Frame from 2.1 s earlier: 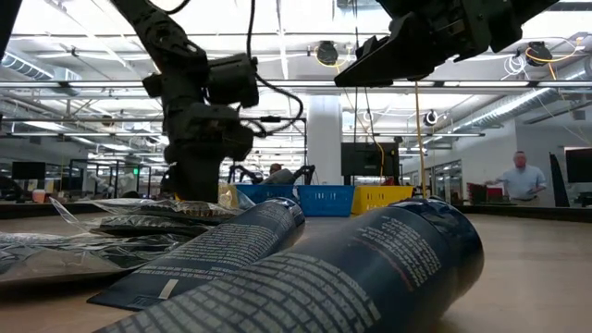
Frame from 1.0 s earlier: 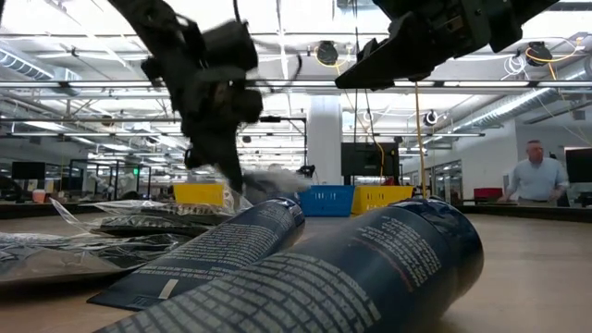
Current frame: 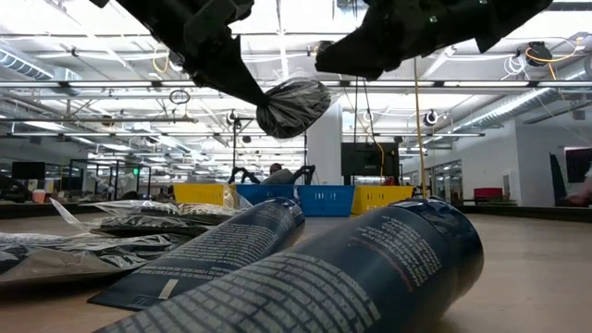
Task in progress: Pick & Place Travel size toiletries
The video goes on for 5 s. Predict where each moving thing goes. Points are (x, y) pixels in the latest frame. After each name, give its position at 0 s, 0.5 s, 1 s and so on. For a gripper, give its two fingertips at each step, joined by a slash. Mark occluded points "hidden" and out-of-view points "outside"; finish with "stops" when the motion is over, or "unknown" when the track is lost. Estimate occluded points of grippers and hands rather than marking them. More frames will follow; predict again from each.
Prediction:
round black item in clear bag: (293, 107) (298, 101) (303, 94) (306, 90) (312, 84) (323, 114) (325, 149) (322, 171) hidden hidden hidden
robot's left gripper: (265, 101)/(265, 101) (275, 89)/(275, 89) (279, 84)/(279, 84) (278, 84)/(279, 84) (260, 107)/(264, 104) (262, 103)/(268, 97) (273, 90)/(279, 83) (273, 90)/(280, 83) (273, 90)/(280, 83) (273, 90)/(279, 83) (245, 114)/(247, 99)
robot's right gripper: (317, 61)/(317, 68) (320, 72)/(320, 79) (320, 72)/(320, 75) (320, 71)/(320, 72) (322, 68)/(322, 69) (333, 97)/(334, 98) (336, 147)/(337, 147) (332, 166)/(333, 167) (329, 164)/(336, 167) (327, 161)/(335, 165) (312, 114)/(316, 123)

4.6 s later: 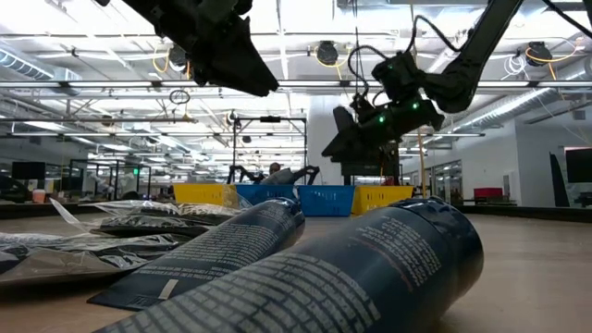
round black item in clear bag: (166, 212) (166, 212) (166, 212) (166, 212) (166, 212) (166, 212) (169, 210) (177, 205) (214, 189) (231, 149) (257, 105)
robot's left gripper: (270, 94)/(277, 87) (206, 140)/(208, 125) (162, 168)/(167, 155) (162, 204)/(173, 186) (165, 215)/(176, 197) (176, 244)/(187, 223) (169, 243)/(177, 225) (173, 227)/(173, 227) (218, 156)/(218, 156) (238, 93)/(238, 93) (252, 54)/(252, 54)
robot's right gripper: (324, 154)/(332, 159) (313, 107)/(315, 116) (314, 81)/(312, 92) (315, 74)/(312, 85) (316, 74)/(312, 84) (316, 75)/(313, 85) (316, 75)/(313, 85) (316, 75)/(313, 85) (317, 77)/(313, 86) (316, 73)/(312, 83) (311, 74)/(310, 83)

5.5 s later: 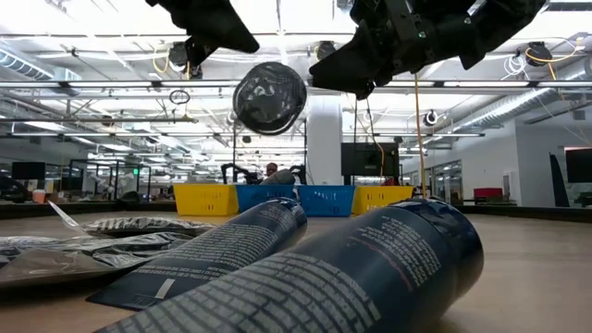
round black item in clear bag: (269, 98) (279, 76) (282, 74) (294, 67) (298, 66) (301, 68) (302, 85) (322, 124) (338, 137) (337, 148) (337, 157)
robot's left gripper: (258, 49)/(258, 49) (276, 26)/(276, 26) (277, 25)/(277, 25) (282, 18)/(282, 18) (283, 26)/(283, 26) (283, 28)/(283, 28) (273, 46)/(275, 42) (263, 54)/(267, 45) (267, 50)/(271, 40) (273, 40)/(277, 29) (273, 40)/(277, 29)
robot's right gripper: (311, 73)/(309, 82) (310, 69)/(308, 79) (308, 77)/(308, 85) (307, 54)/(304, 65) (309, 50)/(305, 61) (309, 63)/(308, 65) (310, 81)/(310, 83) (325, 120)/(326, 121) (343, 131)/(344, 131) (337, 146)/(338, 146) (336, 164)/(338, 164)

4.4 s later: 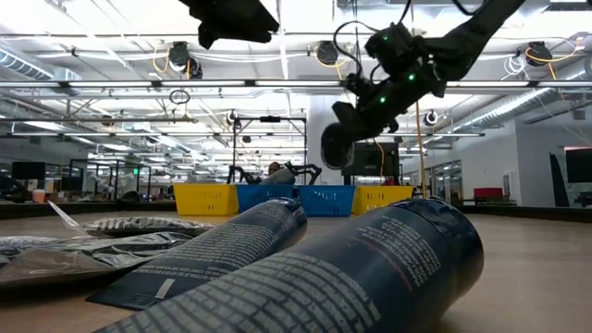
round black item in clear bag: (338, 146) (337, 155) (336, 165) hidden hidden hidden hidden hidden hidden hidden hidden
robot's left gripper: (273, 40)/(278, 29) (273, 40)/(277, 29) (272, 41)/(277, 30) (272, 41)/(277, 30) (272, 41)/(277, 31) (215, 97)/(220, 86) (164, 158)/(172, 144) (95, 214)/(109, 197) (94, 243)/(110, 224) (109, 261)/(122, 246) (130, 247)/(130, 247)
robot's right gripper: (338, 142)/(340, 142) (337, 164)/(338, 164) (336, 161)/(338, 161) (331, 160)/(338, 159) (324, 155)/(332, 155) (301, 142)/(306, 144) (290, 132)/(294, 135) (288, 128)/(291, 130) stops

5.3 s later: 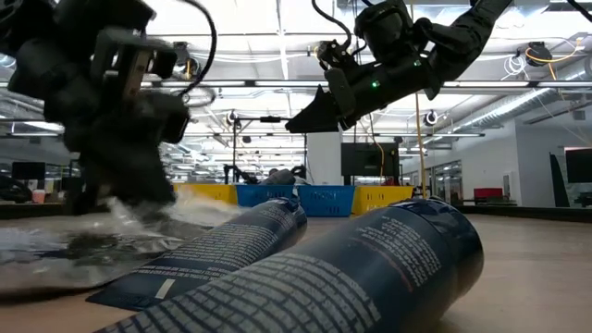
round black item in clear bag: (178, 220) (195, 177) (212, 134) (225, 100) (236, 68) (245, 57) (252, 48) (258, 49) (264, 53) (264, 54) (268, 62)
robot's left gripper: (169, 205)/(169, 204) (193, 148)/(193, 148) (206, 98)/(206, 98) (227, 30)/(227, 30) (231, 22)/(231, 22) (240, 8)/(240, 8) outside (248, 9)/(248, 9) (250, 14)/(250, 14) (248, 26)/(248, 24) (236, 48)/(237, 40)
robot's right gripper: (288, 128)/(291, 130) (288, 128)/(291, 130) (285, 117)/(285, 122) (281, 87)/(279, 96) (284, 60)/(278, 72) (283, 60)/(278, 72) (282, 64)/(278, 76) (285, 54)/(279, 67) (284, 53)/(279, 62) (282, 57)/(281, 59) (285, 59)/(284, 61)

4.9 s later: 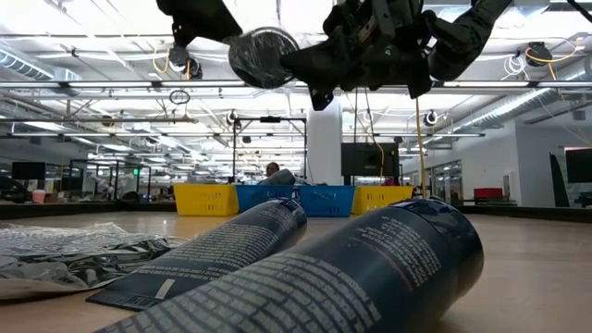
round black item in clear bag: (264, 57) (287, 80) (307, 106) (328, 132) (333, 149) (335, 164) (337, 179) (328, 180) (316, 184) stops
robot's left gripper: (240, 43)/(241, 35) (224, 54)/(227, 45) (235, 62)/(238, 55) (245, 64)/(249, 57) (248, 61)/(252, 53) (248, 61)/(252, 53) (248, 61)/(252, 53) (247, 61)/(251, 53) (226, 72)/(228, 57) (141, 158)/(144, 140) (107, 189)/(112, 167)
robot's right gripper: (283, 60)/(282, 62) (300, 80)/(300, 82) (324, 113)/(325, 113) (339, 129)/(340, 128) (336, 140)/(338, 140) (337, 159)/(339, 158) (333, 154)/(340, 153) (318, 142)/(325, 142) (304, 132)/(309, 133) (301, 104)/(304, 105) (305, 114)/(309, 115)

